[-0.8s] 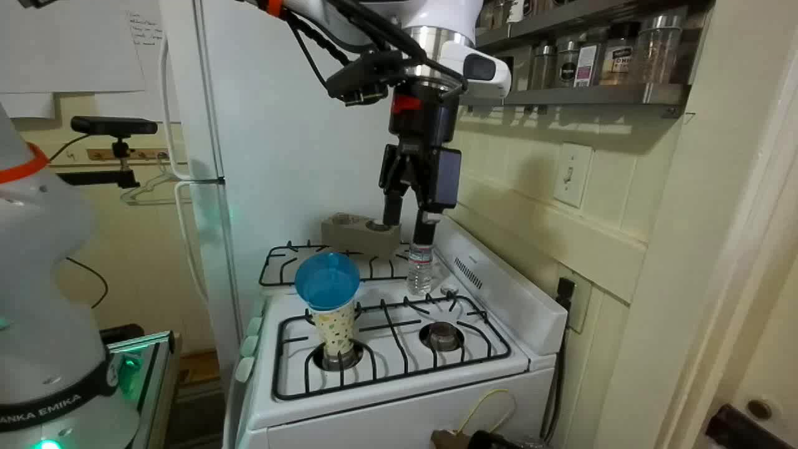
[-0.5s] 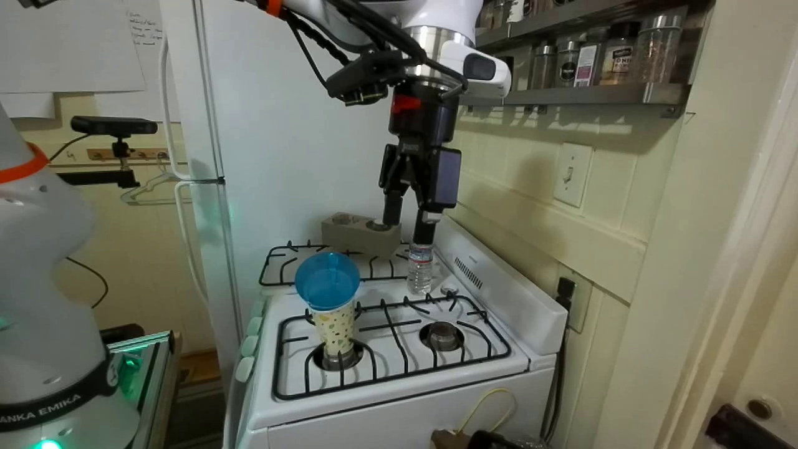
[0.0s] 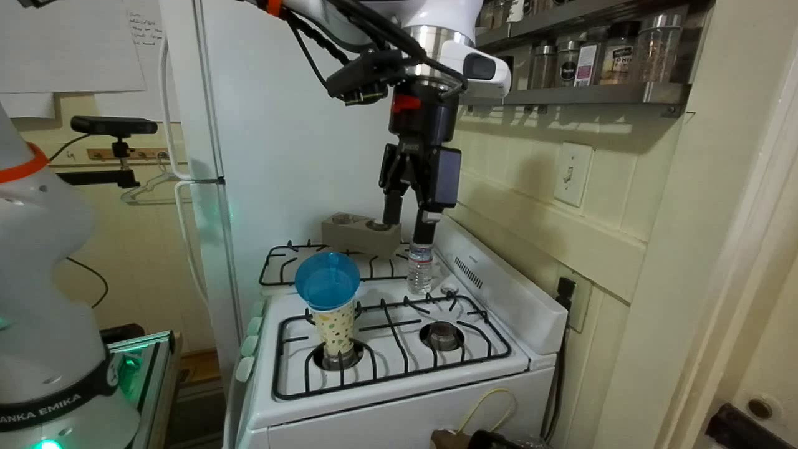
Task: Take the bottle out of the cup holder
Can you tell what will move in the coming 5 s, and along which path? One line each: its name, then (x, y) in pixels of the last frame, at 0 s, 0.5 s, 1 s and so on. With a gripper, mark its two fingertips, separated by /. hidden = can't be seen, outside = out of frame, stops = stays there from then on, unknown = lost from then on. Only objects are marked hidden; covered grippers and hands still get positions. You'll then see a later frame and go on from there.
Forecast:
gripper: (422, 244)/(391, 227) (430, 229)/(392, 219) (409, 207)/(371, 205) (415, 201)/(375, 201) (424, 188)/(391, 196) (412, 195)/(385, 205) (401, 197)/(376, 205) (395, 216)/(368, 221) (393, 220)/(366, 225) (393, 226)/(370, 230) (393, 224)/(374, 227)

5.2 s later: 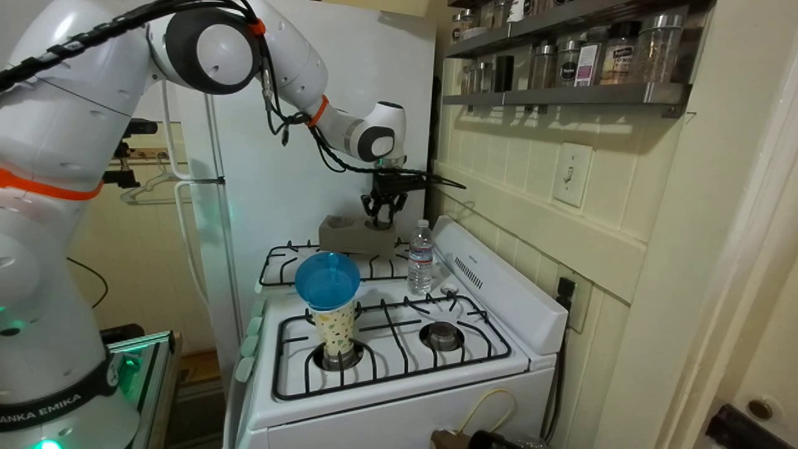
small spice bottle with white cap: (380, 236) (381, 226) (386, 205) (393, 192) (379, 206) (368, 220) (360, 234) (348, 252) (338, 267) stops
gripper: (390, 224)/(376, 226) (388, 218)/(375, 221) (391, 188)/(379, 192) (403, 180)/(388, 185) (388, 194)/(372, 198) (375, 210)/(360, 214) (373, 216)/(358, 219) (355, 244)/(340, 243) (346, 259)/(331, 258) (349, 264)/(334, 264) (351, 269)/(336, 269)

